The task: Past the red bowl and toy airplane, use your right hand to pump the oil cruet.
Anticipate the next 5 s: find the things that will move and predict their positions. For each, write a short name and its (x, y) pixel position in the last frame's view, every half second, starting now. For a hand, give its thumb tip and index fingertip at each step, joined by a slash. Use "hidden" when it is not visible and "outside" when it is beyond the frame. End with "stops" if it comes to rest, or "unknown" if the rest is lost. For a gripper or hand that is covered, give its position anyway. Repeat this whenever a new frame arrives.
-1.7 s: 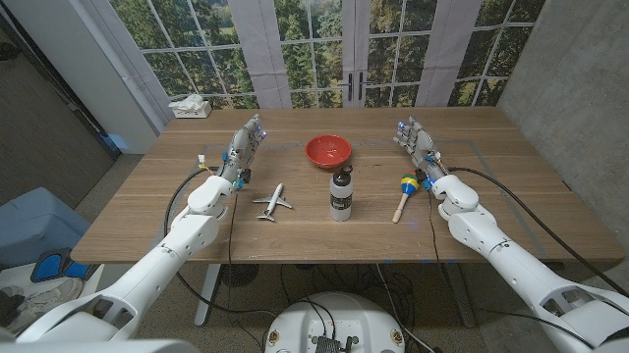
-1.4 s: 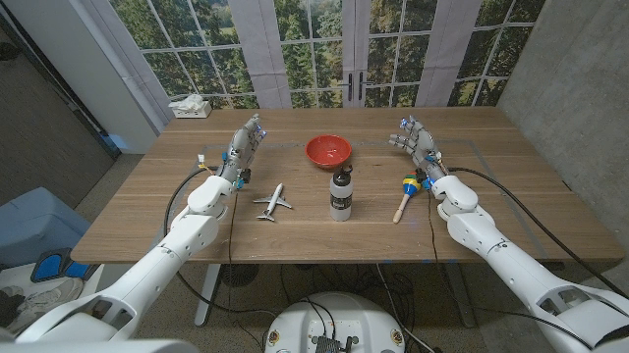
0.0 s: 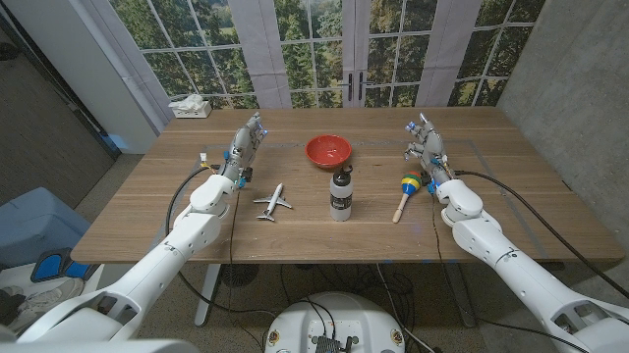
right robot hand: (406, 159)/(407, 127) (409, 164)/(410, 132) (412, 170)/(412, 136) (415, 177)/(415, 142) (419, 185)/(419, 148) (422, 194)/(422, 155) (424, 202)/(425, 162) (426, 210)/(428, 170) (420, 213)/(422, 173) (414, 216)/(416, 176) (409, 220)/(410, 178)

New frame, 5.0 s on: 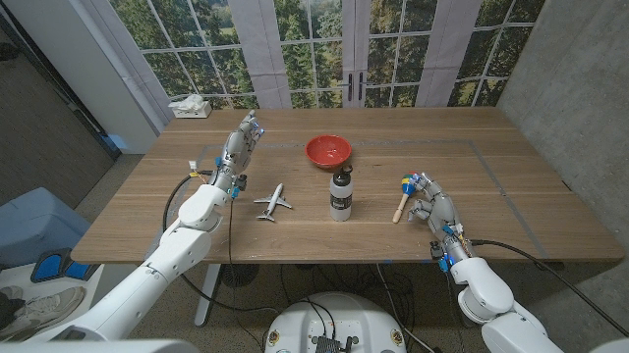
right robot hand: (409, 220)/(410, 178) (401, 221)/(402, 180) (393, 222)/(393, 179) (385, 222)/(383, 179) (375, 223)/(373, 179) (362, 197)/(367, 179) (352, 196)/(360, 182) (344, 201)/(353, 185) (337, 204)/(351, 186) (332, 203)/(350, 186) (329, 202)/(348, 186)

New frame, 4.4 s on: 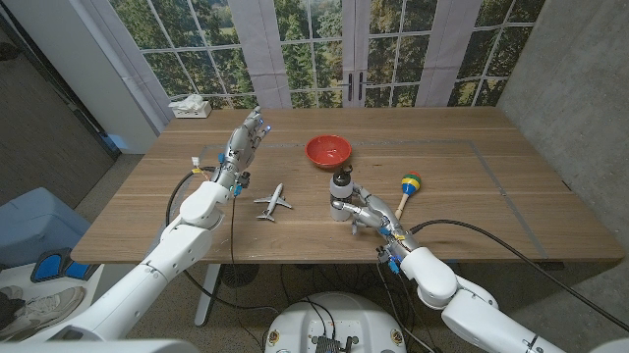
white oil cruet with black spout: (341, 195) (339, 195) (338, 195) (338, 193) (339, 192) (342, 190) (350, 187) (357, 184) (365, 181) (371, 176) (375, 172)
right robot hand: (333, 203)/(350, 186) (329, 202)/(348, 185) (326, 201)/(346, 186) (327, 198)/(344, 186) (328, 195)/(344, 186) (332, 193)/(348, 184) (340, 190)/(356, 181) (348, 188)/(364, 178) (354, 184)/(372, 175) (362, 179)/(378, 171) (364, 174)/(382, 166)

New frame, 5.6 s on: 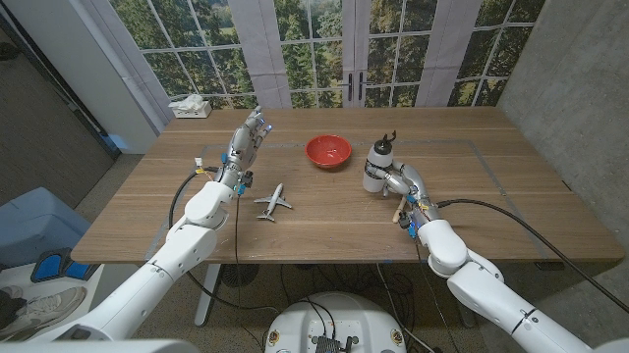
white oil cruet with black spout: (378, 166) (378, 159) (378, 152) (377, 147) (376, 141) (375, 135) (375, 131) (372, 128) (366, 126) (362, 126) (361, 124)
right robot hand: (368, 168)/(385, 161) (368, 160)/(385, 154) (368, 153)/(385, 148) (367, 148)/(384, 143) (367, 142)/(383, 137) (367, 136)/(382, 132) (366, 132)/(381, 128) (364, 129)/(378, 125) (357, 128)/(371, 124) (354, 129)/(368, 122) (353, 130)/(365, 119)

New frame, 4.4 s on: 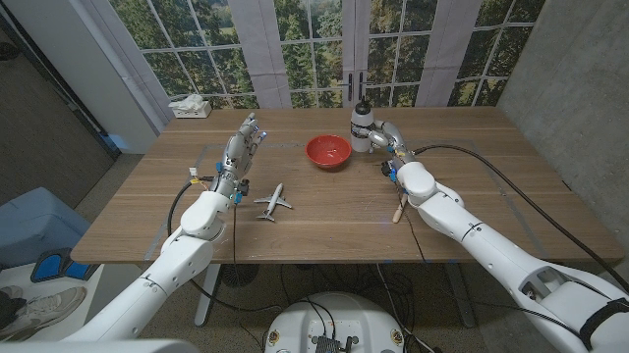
white oil cruet with black spout: (363, 126) (361, 124) (359, 122) (358, 121) (357, 121) (353, 121) (349, 122) stops
right robot hand: (354, 128)/(369, 123) (353, 130)/(366, 119) (351, 130)/(363, 116) (351, 129)/(360, 113) (352, 129)/(359, 112) (351, 130)/(355, 112) (349, 132)/(351, 113) stops

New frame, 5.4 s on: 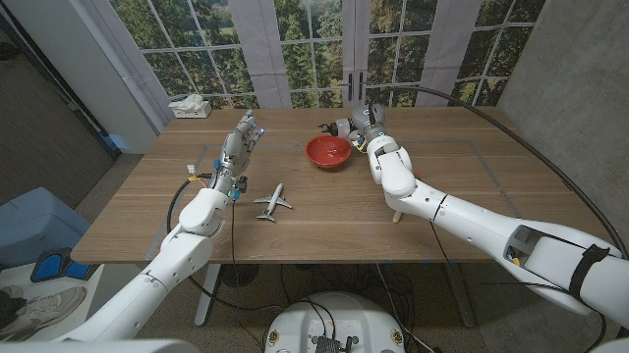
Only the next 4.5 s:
robot's right hand: (354, 129) (355, 129) (353, 125) (352, 120) (354, 117) (357, 115) (355, 116) (353, 117) (354, 120) (353, 122)

